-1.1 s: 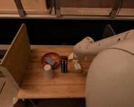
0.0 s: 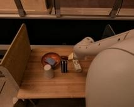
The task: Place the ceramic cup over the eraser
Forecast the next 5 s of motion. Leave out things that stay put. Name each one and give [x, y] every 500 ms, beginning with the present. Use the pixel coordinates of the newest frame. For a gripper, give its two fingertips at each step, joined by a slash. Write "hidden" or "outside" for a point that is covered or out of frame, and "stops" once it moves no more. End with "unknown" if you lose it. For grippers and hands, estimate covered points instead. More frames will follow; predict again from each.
white ceramic cup: [49, 72] [49, 72] [49, 72] [49, 72] [49, 72] [49, 72] [49, 72] [49, 72] [49, 72] [46, 72] [43, 71]
robot's right gripper: [70, 59]/[84, 58] [70, 59]/[84, 58] [70, 59]/[84, 58] [67, 57]/[81, 54] [56, 61]/[70, 56] [45, 67]/[58, 61] [46, 69]/[58, 63] [42, 72]/[54, 65] [43, 72]/[52, 67] [44, 71]/[46, 70] [41, 64]/[42, 64]

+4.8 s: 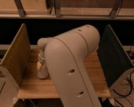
white ceramic cup: [43, 71] hidden [64, 54] [66, 55] [66, 59] [65, 59] [64, 60] [63, 62] [63, 66] [63, 67] [63, 67]
robot's right gripper: [42, 68]/[43, 68] [43, 58]/[44, 58] [57, 52]/[58, 52] [66, 50]/[67, 50] [65, 55]/[66, 55] [64, 55]/[65, 55] [64, 55]/[65, 55] [63, 58]/[64, 58] [64, 62]/[65, 62] [63, 63]/[65, 63] [60, 65]/[68, 62]

